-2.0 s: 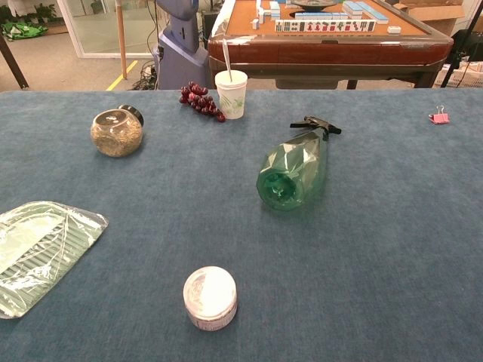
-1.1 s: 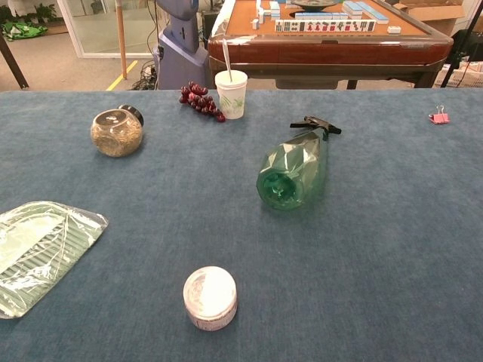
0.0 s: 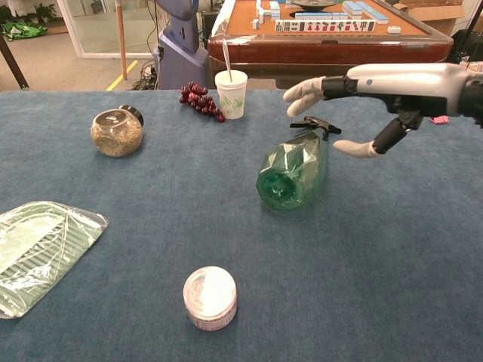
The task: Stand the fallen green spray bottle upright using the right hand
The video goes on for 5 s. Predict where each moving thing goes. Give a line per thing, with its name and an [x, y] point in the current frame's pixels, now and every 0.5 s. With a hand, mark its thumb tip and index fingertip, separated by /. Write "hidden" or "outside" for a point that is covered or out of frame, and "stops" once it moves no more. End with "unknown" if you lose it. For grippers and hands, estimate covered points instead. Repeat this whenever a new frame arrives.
green spray bottle: [297, 166] [297, 166] [298, 167] [330, 166] [358, 159] [372, 151] [369, 161] [368, 156] [366, 155] [364, 158] [364, 161]
five-fingered robot hand: [334, 145]/[284, 97] [288, 157]/[249, 136] [281, 176]/[248, 164] [335, 181]/[310, 181] [400, 179]/[381, 183] [413, 157]/[393, 156] [372, 137]/[350, 129] [354, 110]/[330, 124] [339, 108]/[317, 131] [317, 128]/[294, 149] [309, 163]/[280, 149]

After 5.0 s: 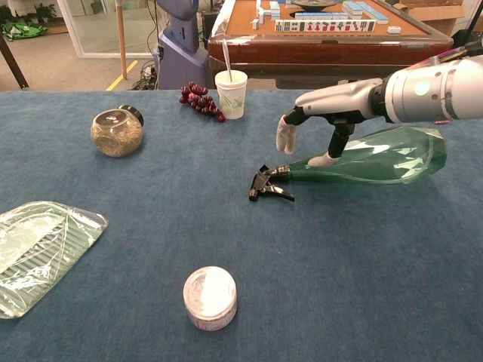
green spray bottle: [364, 161] [364, 161] [364, 161] [362, 157] [358, 156] [358, 137] [347, 111] [325, 103] [321, 103] [334, 105] [336, 106]
five-fingered robot hand: [309, 163]/[280, 149] [333, 169]/[297, 142] [331, 186]/[296, 161] [320, 179]/[296, 164] [317, 171]/[296, 154] [319, 124]/[306, 96] [322, 81]/[322, 47] [309, 66]/[315, 30] [313, 72]/[321, 30] [329, 80]/[342, 32] [342, 87]/[352, 26]

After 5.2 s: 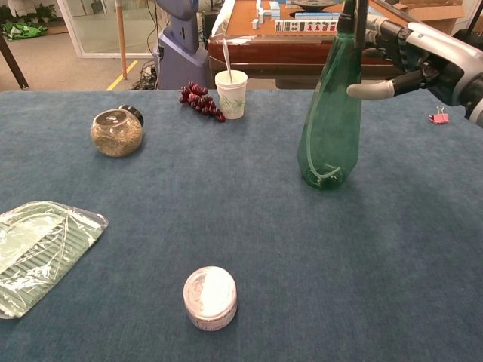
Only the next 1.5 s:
five-fingered robot hand: [347, 90]/[353, 22] [393, 126]/[371, 37] outside outside

